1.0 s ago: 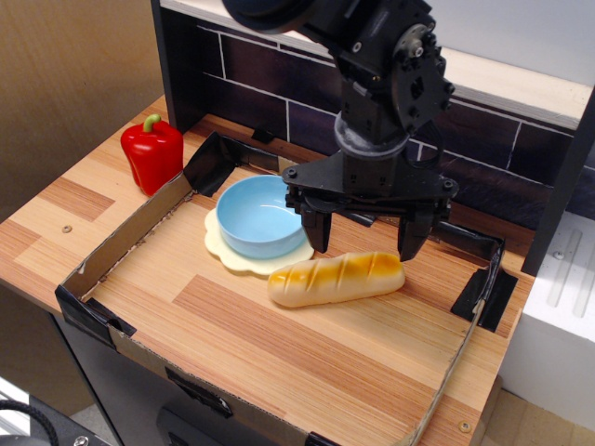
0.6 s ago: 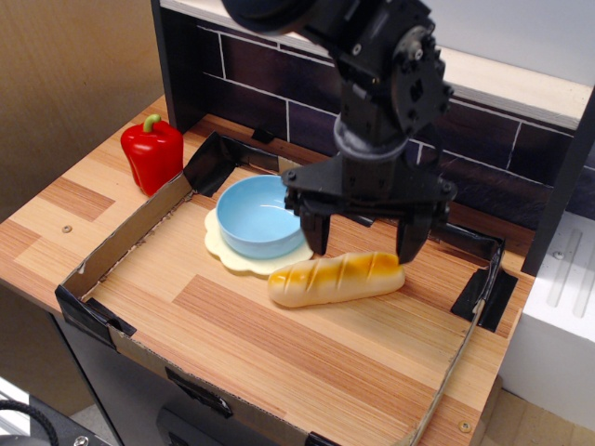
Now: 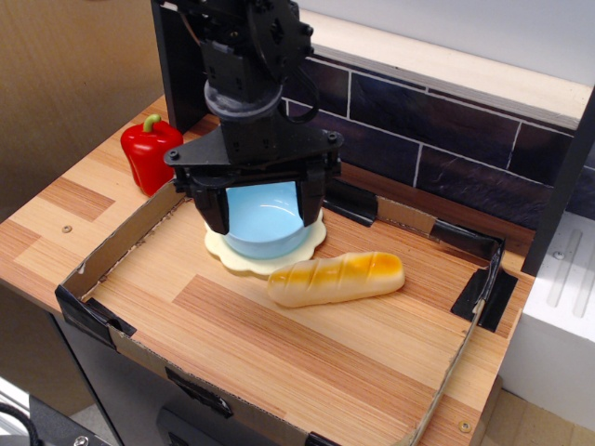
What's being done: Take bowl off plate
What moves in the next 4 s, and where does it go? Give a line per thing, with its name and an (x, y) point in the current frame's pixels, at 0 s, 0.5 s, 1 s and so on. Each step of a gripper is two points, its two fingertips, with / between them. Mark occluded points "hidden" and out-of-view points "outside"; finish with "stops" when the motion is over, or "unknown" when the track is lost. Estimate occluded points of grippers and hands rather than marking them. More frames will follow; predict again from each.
light blue bowl: (264, 216) (264, 216) (264, 216) (262, 214) (253, 200) (240, 197) (206, 236) (172, 275) (166, 286)
black robot gripper: (220, 233)/(309, 225) (179, 243)/(257, 221) (188, 265)/(255, 239) (212, 250)/(246, 236) (202, 235)/(226, 222) (186, 231)/(203, 218) (148, 268)/(169, 257) (110, 305)/(134, 296) (93, 311)/(155, 296)

